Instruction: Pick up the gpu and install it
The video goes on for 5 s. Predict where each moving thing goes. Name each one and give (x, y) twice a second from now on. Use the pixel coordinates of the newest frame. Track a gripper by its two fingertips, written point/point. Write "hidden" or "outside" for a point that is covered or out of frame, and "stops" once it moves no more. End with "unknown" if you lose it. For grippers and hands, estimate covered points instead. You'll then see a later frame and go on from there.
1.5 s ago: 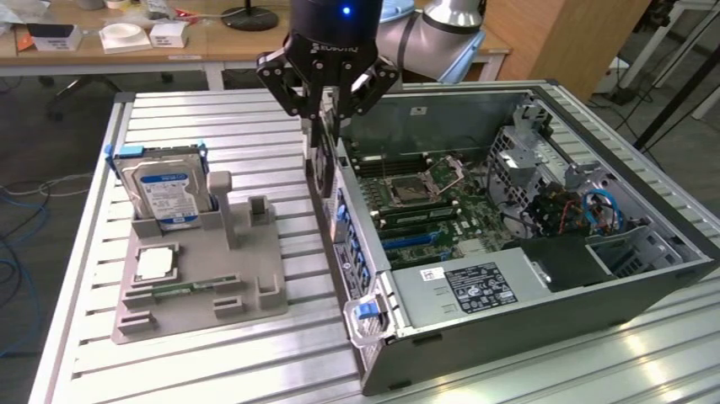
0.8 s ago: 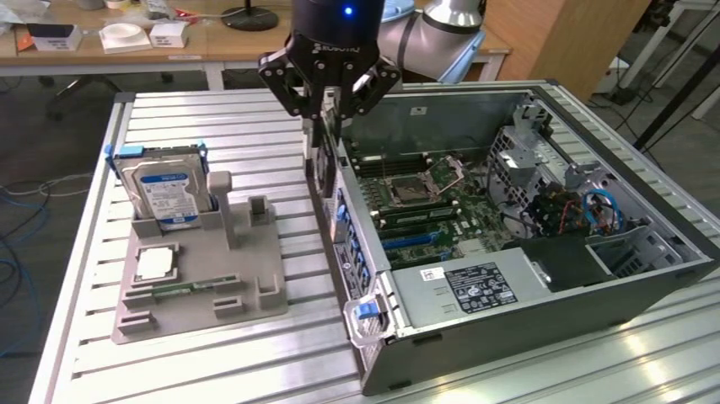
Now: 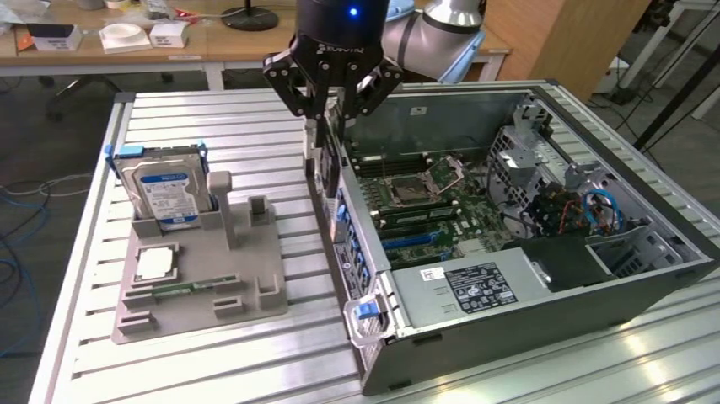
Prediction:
graphics card: (331, 143) (331, 143) (332, 143) (336, 142) (340, 142) (345, 141) (351, 140) (357, 139) (364, 138) (370, 137) (375, 136)
gripper: (334, 145)/(319, 145) (335, 145)/(320, 145) (335, 145)/(320, 145) (337, 145)/(322, 145) (341, 144)/(327, 145) (347, 144)/(333, 144) (352, 143)/(338, 143) (357, 141)/(343, 142) (367, 140)/(353, 141) (373, 140)/(359, 140) (378, 139)/(365, 140)

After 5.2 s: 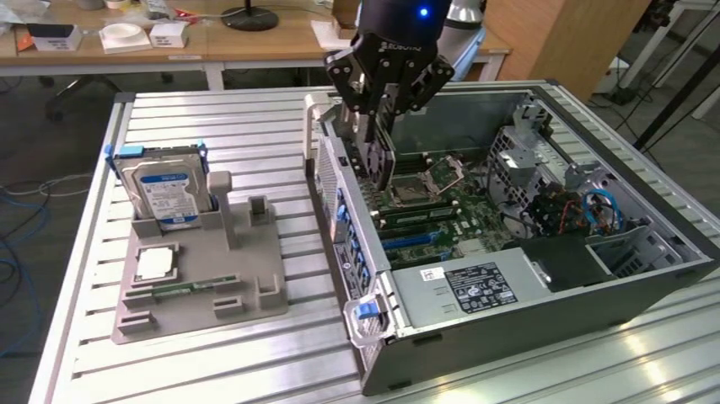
graphics card: (377, 136) (380, 136) (383, 135) (386, 135) (389, 135) (393, 135) (394, 134) (396, 134) (399, 134) (402, 133) (406, 132)
gripper: (380, 139)/(366, 140) (383, 139)/(370, 139) (387, 139)/(373, 139) (390, 138)/(377, 139) (393, 138)/(380, 139) (396, 138)/(383, 138) (399, 137)/(386, 138) (401, 137)/(388, 138) (404, 137)/(391, 138) (408, 137)/(395, 137) (413, 136)/(400, 137)

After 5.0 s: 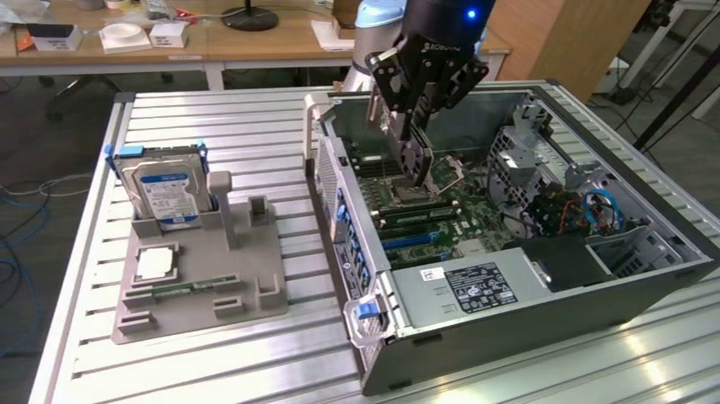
graphics card: (406, 132) (413, 132) (421, 131) (431, 130) (441, 128) (452, 127) (463, 125) (469, 123) stops
gripper: (413, 136)/(400, 137) (420, 136)/(408, 136) (429, 135)/(417, 136) (439, 134)/(428, 135) (452, 133)/(441, 134) (465, 132)/(454, 133) (476, 131)/(465, 132) (485, 130)/(475, 131) stops

